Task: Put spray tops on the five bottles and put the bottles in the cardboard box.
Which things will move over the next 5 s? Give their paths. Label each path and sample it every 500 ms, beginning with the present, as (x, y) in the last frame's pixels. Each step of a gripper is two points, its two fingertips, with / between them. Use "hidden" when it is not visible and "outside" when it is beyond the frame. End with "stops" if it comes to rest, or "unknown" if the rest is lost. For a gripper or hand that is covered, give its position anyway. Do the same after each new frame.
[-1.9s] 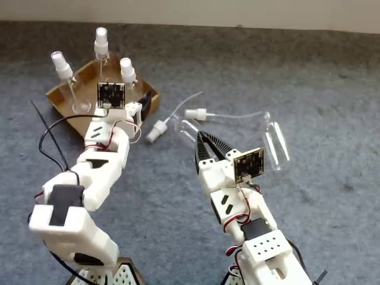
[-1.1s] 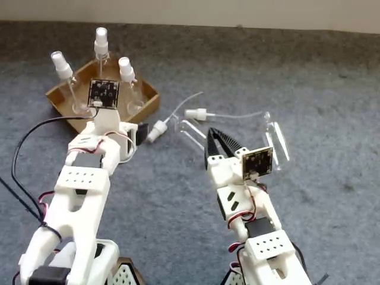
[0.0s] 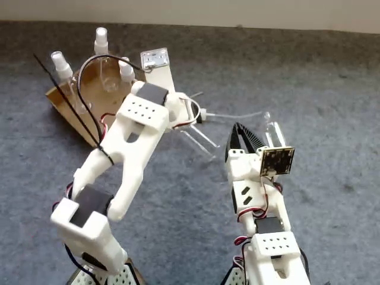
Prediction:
clear plastic bottle: (198, 139) (198, 140) (198, 140) (196, 143) (186, 153) (171, 157) (150, 160) (142, 173) (138, 184) (140, 188) (140, 188)
left gripper: (175, 115)/(201, 120) (176, 122)/(202, 122) (178, 129)/(204, 124) (179, 136)/(204, 127) (172, 148)/(196, 137) (163, 147)/(189, 154) (146, 128)/(177, 135) (136, 152)/(162, 162) (130, 169)/(155, 182) (131, 172)/(158, 187) (132, 174)/(159, 188)

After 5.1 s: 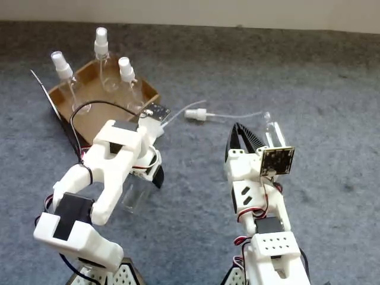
clear plastic bottle: (140, 188) (139, 187) (146, 176) (146, 168) (144, 164) (138, 158) (133, 155) (130, 153) (126, 152) (123, 151) (120, 150)
left gripper: (132, 174)/(160, 188) (132, 174)/(156, 186) (140, 163)/(166, 171) (140, 154)/(167, 162) (137, 154)/(166, 162) (129, 150)/(158, 154) (124, 147)/(153, 150) (120, 145)/(150, 147) (116, 142)/(146, 144) (113, 142)/(143, 143) (109, 141)/(140, 142)
right gripper: (235, 123)/(238, 122) (235, 123)/(238, 122) (235, 123)/(238, 122) (235, 125)/(238, 124) (231, 145)/(235, 143) (232, 145)/(235, 143) (228, 137)/(232, 131) (223, 128)/(227, 118) (217, 119)/(222, 105) (203, 127)/(207, 106) (200, 124)/(203, 107)

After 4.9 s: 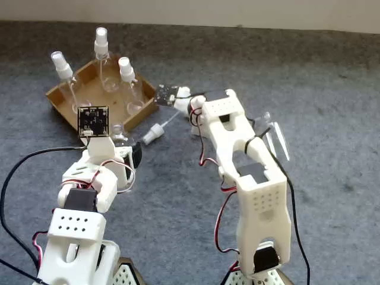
clear plastic bottle: (120, 150) (120, 150) (121, 151) (122, 151) (129, 152) (143, 154) (149, 157) (161, 161) (189, 179) (194, 183) (201, 191)
white spray top with tube: (213, 115) (213, 115) hidden hidden hidden (214, 74) (216, 71) (224, 88) (243, 126) (229, 121) (227, 112)
left gripper: (109, 141)/(140, 142) (109, 141)/(140, 142) (111, 142)/(141, 142) (112, 142)/(142, 143) (119, 142)/(150, 144) (135, 141)/(165, 148) (143, 141)/(173, 150) (156, 145)/(187, 155) (188, 163)/(217, 179) (194, 166)/(222, 183) (201, 172)/(229, 193)
right gripper: (200, 125)/(203, 106) (199, 121)/(201, 109) (198, 117)/(202, 106) (198, 114)/(202, 102) (197, 99)/(205, 89) (197, 68)/(212, 61) (197, 62)/(218, 55) (204, 74)/(231, 67) (224, 109)/(254, 103) (215, 106)/(241, 101) (215, 96)/(242, 93)

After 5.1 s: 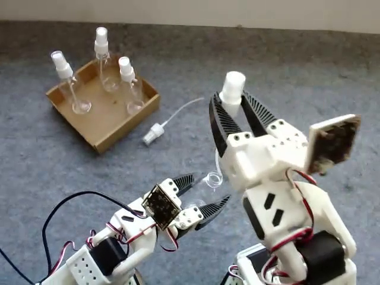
clear plastic bottle: (202, 193) (202, 193) (200, 190) (198, 187) (196, 185) (195, 184) (179, 171) (162, 158) (163, 144) (169, 131) (175, 121)
white spray top with tube: (227, 110) (230, 110) (220, 128) (209, 145) (204, 158) (207, 166) (186, 149) (164, 133) (164, 119) (168, 106) (172, 94)
left gripper: (203, 173)/(231, 195) (203, 173)/(231, 195) (201, 171)/(228, 192) (198, 169)/(225, 189) (196, 168)/(224, 187) (195, 166)/(223, 185) (175, 152)/(205, 167) (154, 137)/(187, 148) (154, 125)/(187, 135) (159, 113)/(193, 122) (164, 103)/(198, 111)
right gripper: (215, 93)/(243, 91) (219, 94)/(247, 95) (209, 116)/(234, 113) (199, 137)/(220, 132) (196, 153)/(216, 145) (204, 162)/(224, 150) (209, 164)/(222, 156) (213, 166)/(219, 163) (206, 166)/(210, 164) (195, 165)/(199, 163) (186, 162)/(190, 160)

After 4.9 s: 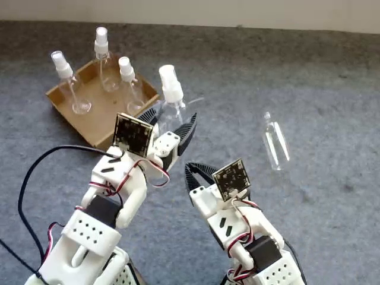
clear plastic bottle: (173, 121) (189, 124) (203, 128) (202, 129) (198, 130) (197, 131) (189, 131) (164, 125) (137, 119) (108, 109) (104, 101)
white spray top with tube: (172, 95) (183, 94) (199, 100) (193, 104) (183, 110) (182, 112) (175, 112) (154, 106) (131, 100) (101, 88) (95, 82)
left gripper: (163, 103)/(197, 112) (176, 107)/(210, 112) (192, 111)/(225, 120) (189, 112)/(223, 119) (182, 114)/(217, 119) (181, 116)/(217, 120) (173, 115)/(209, 119) (147, 108)/(184, 112) (120, 100)/(156, 104) (92, 93)/(126, 93) (89, 93)/(121, 93)
right gripper: (186, 164)/(190, 163) (186, 156)/(190, 154) (189, 154)/(193, 152) (192, 151)/(195, 149) (191, 151)/(195, 149) (191, 151)/(195, 149) (193, 149)/(197, 147) (199, 146)/(202, 144) (204, 143)/(207, 142) stops

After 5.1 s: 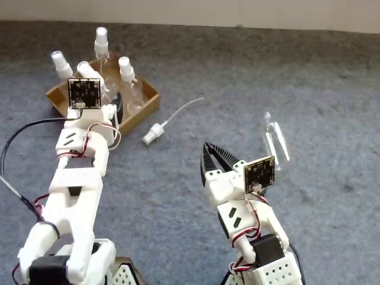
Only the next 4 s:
clear plastic bottle: (103, 100) (102, 96) (101, 93) (101, 91) (101, 89) (103, 88) (104, 87) (104, 88) (102, 90)
white spray top with tube: (94, 81) (93, 77) (92, 74) (92, 72) (92, 70) (95, 71) (96, 71) (95, 71) (93, 73)
left gripper: (88, 93)/(119, 93) (87, 89)/(117, 87) (87, 85)/(116, 84) (87, 83)/(116, 81) (87, 81)/(115, 79) (89, 81)/(117, 79) (91, 81)/(118, 79) (90, 82)/(118, 79) (88, 83)/(116, 81)

